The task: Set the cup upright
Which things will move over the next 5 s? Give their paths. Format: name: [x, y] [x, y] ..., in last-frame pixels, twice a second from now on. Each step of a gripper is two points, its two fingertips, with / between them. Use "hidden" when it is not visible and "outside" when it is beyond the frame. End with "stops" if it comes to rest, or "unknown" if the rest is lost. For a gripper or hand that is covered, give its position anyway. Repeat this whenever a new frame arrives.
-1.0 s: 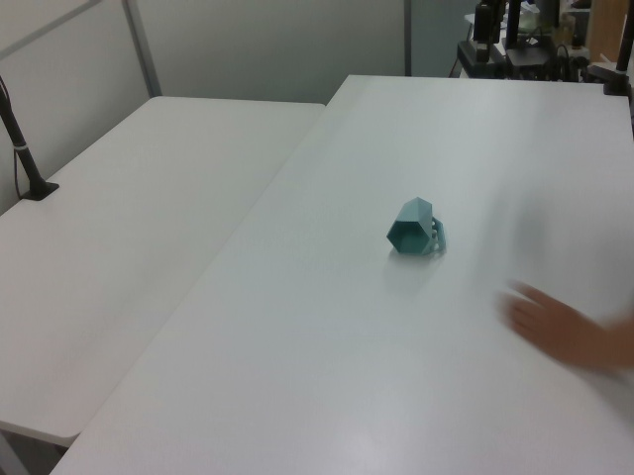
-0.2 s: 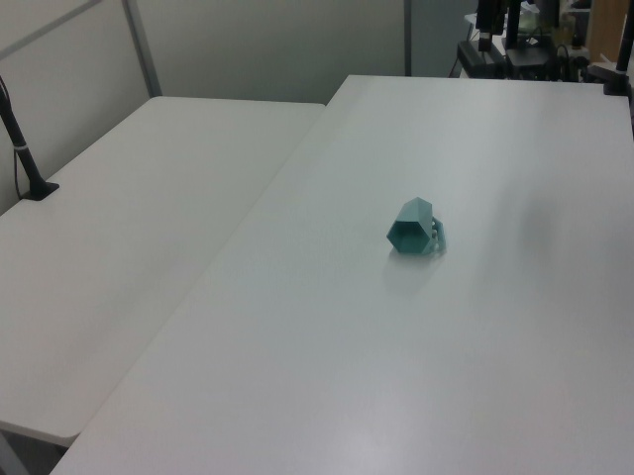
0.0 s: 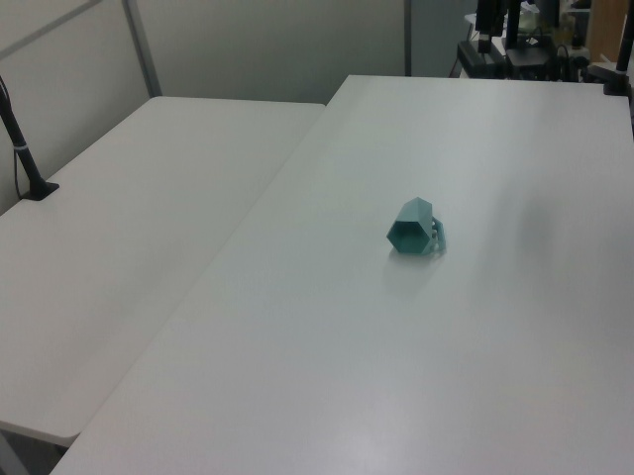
gripper: [496, 36]/[484, 51] [477, 67]/[463, 87] [455, 100]/[441, 134] [432, 129]/[419, 175] [421, 172]/[414, 220] [414, 194]/[413, 242] [400, 201]/[400, 247] [399, 197]/[398, 234] [411, 207]/[410, 230] [411, 206]/[411, 211] [411, 205]/[410, 210]

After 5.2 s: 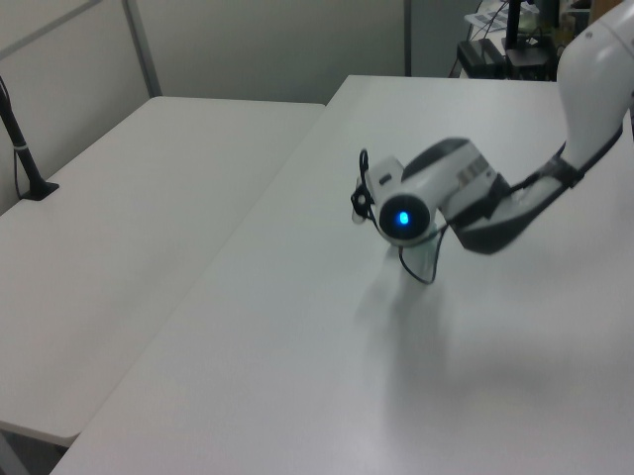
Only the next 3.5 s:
teal hexagonal cup: hidden [415, 171] [444, 168] [457, 173] [456, 186] [452, 191] stops
gripper: [410, 195]/[409, 199] [419, 154]/[417, 158] [455, 153]/[452, 155] [467, 171]/[465, 172] [465, 178]/[463, 180] [461, 183]/[459, 184] [468, 170]/[452, 180] [468, 100]/[444, 113]

